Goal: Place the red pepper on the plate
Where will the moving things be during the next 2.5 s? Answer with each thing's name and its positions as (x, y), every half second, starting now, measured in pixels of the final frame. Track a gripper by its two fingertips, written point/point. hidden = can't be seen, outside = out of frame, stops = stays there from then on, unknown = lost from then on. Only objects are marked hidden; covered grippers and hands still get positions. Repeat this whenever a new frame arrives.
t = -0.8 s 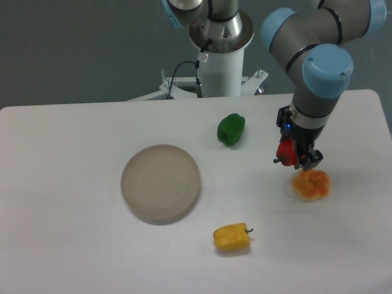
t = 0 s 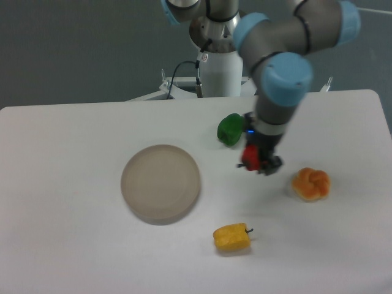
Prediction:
red pepper: (254, 158) (192, 158) (170, 167) (167, 174) stops
gripper: (248, 167)/(242, 158) (181, 160)/(177, 150) (170, 182)/(166, 168) (170, 189)/(160, 161) (238, 191)/(224, 163) (299, 169)/(283, 139)

